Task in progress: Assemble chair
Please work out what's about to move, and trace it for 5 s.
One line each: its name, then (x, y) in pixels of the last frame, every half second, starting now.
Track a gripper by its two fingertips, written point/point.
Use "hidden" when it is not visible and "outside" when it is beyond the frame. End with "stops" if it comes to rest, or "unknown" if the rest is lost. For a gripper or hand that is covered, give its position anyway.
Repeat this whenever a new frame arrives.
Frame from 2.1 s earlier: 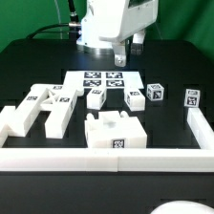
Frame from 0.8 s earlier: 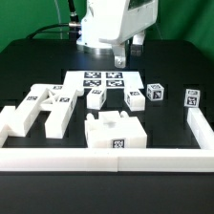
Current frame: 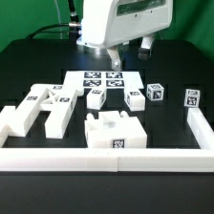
white chair seat: (115, 131) (115, 131) (115, 131) (115, 131) (115, 131) (115, 131) (115, 131) (114, 132) (113, 133) (121, 133) (138, 134)
gripper: (121, 68)/(142, 59) (117, 76)/(147, 69) (117, 82)/(151, 77) (122, 107)/(155, 100) (126, 118)/(159, 111) (122, 128)/(154, 121) (117, 137)/(148, 130) (128, 135)/(139, 132) (133, 134)/(135, 133) (145, 133)/(147, 133) (155, 135)/(157, 135)

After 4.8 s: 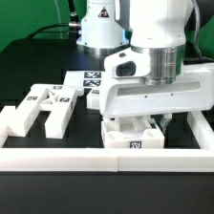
white chair seat: (132, 133) (146, 136) (159, 137) (166, 137) stops
gripper: (155, 135)/(157, 135) (160, 136)/(162, 136) (185, 142)/(187, 141) (190, 141)/(192, 141) (164, 140)/(190, 139) (155, 117)/(192, 115) (150, 117)/(187, 115) (132, 102)/(165, 100) (129, 100)/(160, 98) (121, 96)/(151, 94) (120, 97)/(150, 95)

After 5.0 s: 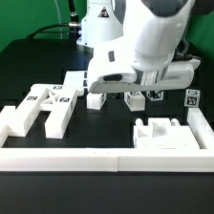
white chair leg: (134, 98) hidden hidden hidden hidden hidden (136, 98) (139, 90) (141, 88) (142, 91) (147, 83)
gripper: (120, 97)/(150, 95) (120, 96)/(149, 94) (121, 104)/(150, 101) (121, 107)/(149, 104) (129, 106)/(142, 105) (128, 101)/(141, 100) (128, 100)/(142, 99) (132, 94)/(147, 93) (135, 87)/(151, 86) (136, 86)/(153, 85) (141, 67)/(159, 66)

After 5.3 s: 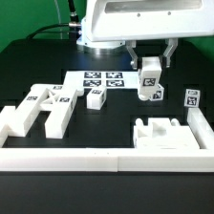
white chair leg: (149, 78) (190, 83) (192, 91) (193, 99) (192, 107) (192, 112) (192, 117) (193, 121) (192, 124) (192, 123) (192, 122)
gripper: (142, 68)/(159, 67) (182, 71)/(201, 70) (184, 76)/(203, 75) (186, 84)/(205, 82) (187, 91)/(205, 89) (184, 98)/(203, 96) (187, 102)/(205, 101) (187, 106)/(204, 104) (186, 110)/(203, 109) (185, 111)/(207, 109) (175, 109)/(212, 105)

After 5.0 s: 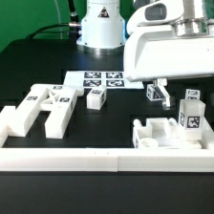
white chair seat: (166, 137) (166, 137) (166, 137) (166, 137) (166, 137) (166, 137) (166, 137) (170, 136) (173, 135) (175, 135) (175, 135)
white chair leg: (192, 122) (192, 122) (192, 122) (192, 122) (192, 122) (191, 122) (191, 122) (194, 122) (197, 122) (200, 122) (200, 122)
gripper: (175, 109)/(212, 105) (174, 97)/outside (172, 100)/(211, 96) (173, 103)/(211, 98) (172, 112)/(210, 107) (180, 112)/(204, 108) (183, 111)/(200, 109) (185, 110)/(204, 110) (189, 109)/(207, 112) (191, 109)/(208, 112) (179, 108)/outside

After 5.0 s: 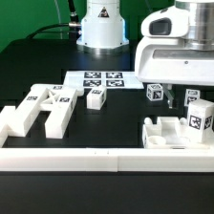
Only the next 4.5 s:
gripper: (179, 108)/outside (178, 112)/outside (180, 115)/(212, 106) (190, 113)/(204, 109) (188, 112)/(206, 111) (191, 111)/(210, 113) (195, 111)/(212, 114) (184, 110)/outside (181, 115)/outside (183, 118)/outside

